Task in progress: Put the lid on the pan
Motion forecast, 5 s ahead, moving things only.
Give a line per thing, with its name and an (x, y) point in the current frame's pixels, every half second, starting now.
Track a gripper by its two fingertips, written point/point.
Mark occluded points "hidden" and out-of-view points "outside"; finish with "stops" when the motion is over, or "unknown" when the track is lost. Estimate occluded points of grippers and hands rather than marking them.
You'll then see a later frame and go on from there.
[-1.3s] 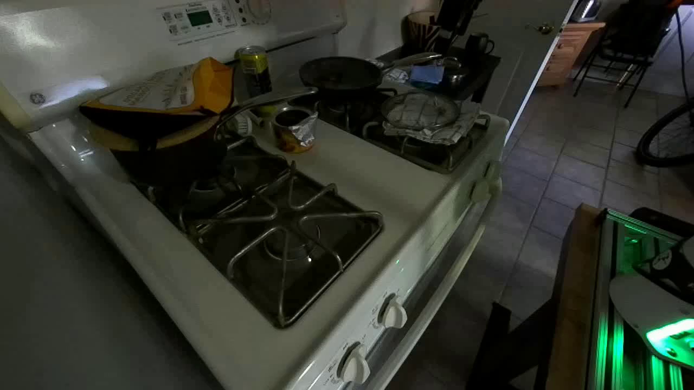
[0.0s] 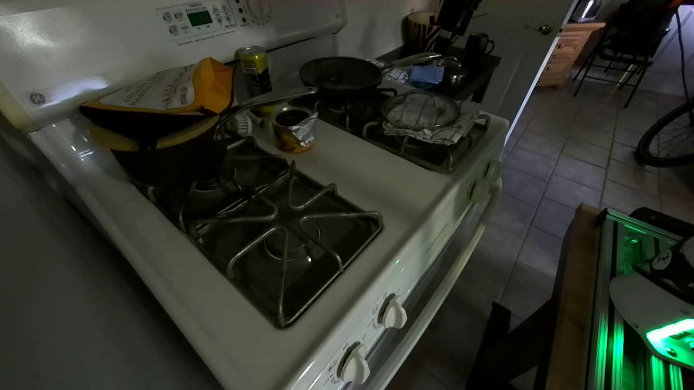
glass lid: (421, 110) (421, 110) (421, 110) (421, 110) (421, 110) (421, 110) (421, 110) (420, 110) (422, 96) (422, 68) (406, 47)
gripper: (456, 33)/(440, 52) (456, 33)/(440, 52) (458, 38)/(444, 56) (449, 53)/(436, 68) (439, 81)/(424, 95) (438, 93)/(424, 105) (434, 99)/(426, 107) (431, 102)/(429, 105) (430, 86)/(428, 89) (436, 57)/(434, 59) (419, 35)/(416, 37)

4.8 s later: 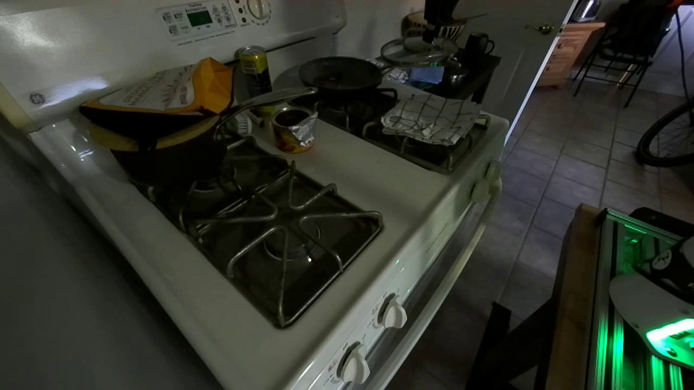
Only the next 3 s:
glass lid: (419, 51) (400, 47) (394, 49) (377, 51) (363, 52) (345, 59) (340, 69)
gripper: (431, 39)/(428, 41) (409, 38)/(405, 40) (408, 39)/(404, 41) (385, 39)/(382, 41) (376, 43)/(372, 45) (352, 48)/(348, 51) (347, 63)/(343, 65)

